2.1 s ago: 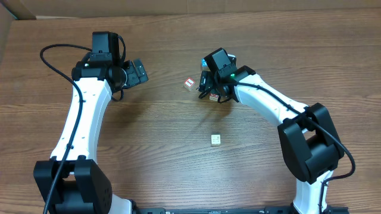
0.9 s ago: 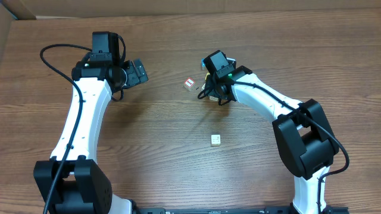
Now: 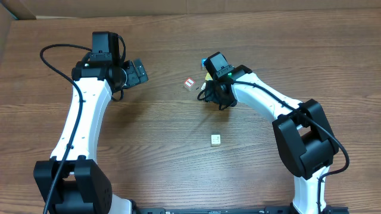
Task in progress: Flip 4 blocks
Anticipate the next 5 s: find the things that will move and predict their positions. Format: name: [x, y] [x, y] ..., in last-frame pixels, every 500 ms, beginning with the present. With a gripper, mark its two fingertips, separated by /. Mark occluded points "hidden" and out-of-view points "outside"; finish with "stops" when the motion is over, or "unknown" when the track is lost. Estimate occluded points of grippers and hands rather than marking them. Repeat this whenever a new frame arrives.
wooden block with red round symbol: hidden hidden hidden hidden hidden hidden hidden hidden hidden [231, 112] [232, 123]
robot's right gripper: [209, 97]/[224, 100] [208, 98]/[221, 100] [212, 95]/[223, 97] [216, 96]/[227, 98] [213, 93]/[223, 95] [218, 98]/[228, 99] [218, 98]/[228, 99] [212, 94]/[225, 94] [216, 94]/[227, 94] [224, 104]/[230, 104] [233, 121]/[239, 121]

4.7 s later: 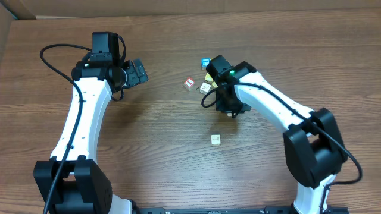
wooden block with red round symbol: [231, 112] [233, 129] [231, 138] [230, 142] [230, 142] [230, 143] [230, 143] [229, 143] [227, 142] [225, 141] [223, 141]
robot's right gripper: [230, 110]/[236, 110] [232, 127]/[238, 127] [229, 138]/[236, 138] [224, 140]/[235, 141] [223, 133]/[236, 134] [245, 130]/[246, 130] [243, 139]/[243, 139] [237, 147]/[237, 147] [231, 144]/[231, 144] stops

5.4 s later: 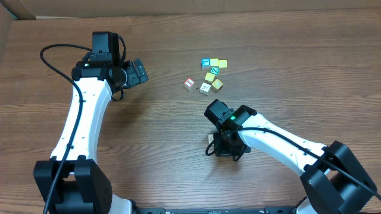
robot's right gripper: [227, 153]/[227, 153] [225, 149]/[225, 149] [224, 150]/[224, 150] [224, 151]/[224, 151] [223, 150]/[223, 150] [222, 149]/[222, 149] [222, 148]/[222, 148] [213, 132]/[213, 132] [210, 121]/[210, 121] [213, 126]/[213, 126] [214, 130]/[214, 130]

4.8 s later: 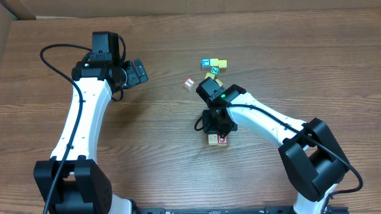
robot's left gripper: [115, 86]/[142, 74] [115, 86]/[142, 74] [115, 86]/[142, 74] [115, 86]/[142, 74] [115, 86]/[142, 74] [115, 86]/[142, 74] [115, 86]/[142, 74] [115, 86]/[142, 74] [115, 86]/[142, 74] [115, 86]/[142, 74] [126, 80]/[151, 68]
robot's right gripper: [215, 130]/[215, 130] [215, 133]/[215, 133] [214, 131]/[214, 131] [245, 111]/[245, 111] [228, 90]/[248, 92] [212, 77]/[232, 70] [213, 87]/[224, 81] [214, 87]/[224, 82] stops

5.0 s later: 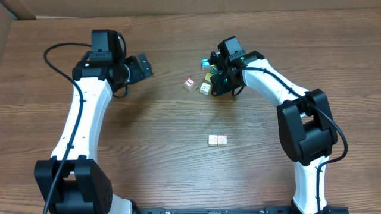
yellow letter block: hidden hidden [214, 104] [198, 128] [195, 136] [196, 139] stops
robot's left gripper: [126, 80]/[151, 68] [158, 91]/[178, 86] [143, 93]/[167, 86] [141, 97]/[165, 90] [139, 98]/[164, 91] [140, 98]/[164, 92] [169, 111]/[169, 111] [191, 129]/[191, 129] [197, 132]/[197, 132] [192, 124]/[192, 124] [188, 136]/[188, 136]
robot's right gripper: [214, 89]/[223, 85] [216, 90]/[222, 88] [215, 103]/[221, 102] [193, 133]/[200, 132] [196, 142]/[203, 141] [192, 139]/[205, 137] [225, 93]/[245, 96] [276, 75]/[302, 89] [282, 71]/[308, 86] stops

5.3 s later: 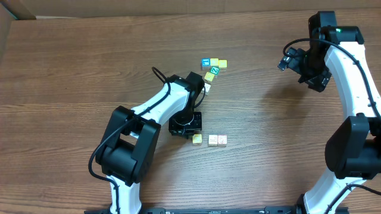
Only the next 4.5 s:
yellow letter block: [197, 140] [201, 140] [204, 140] stops
robot's left gripper: [190, 138]/[190, 138] [195, 138]/[195, 138] [198, 139]/[198, 139] [190, 86]/[199, 86] [177, 62]/[194, 69] [178, 75]/[195, 83] [184, 82]/[194, 88] [186, 78]/[195, 83] [187, 80]/[193, 84] [187, 84]/[192, 87]

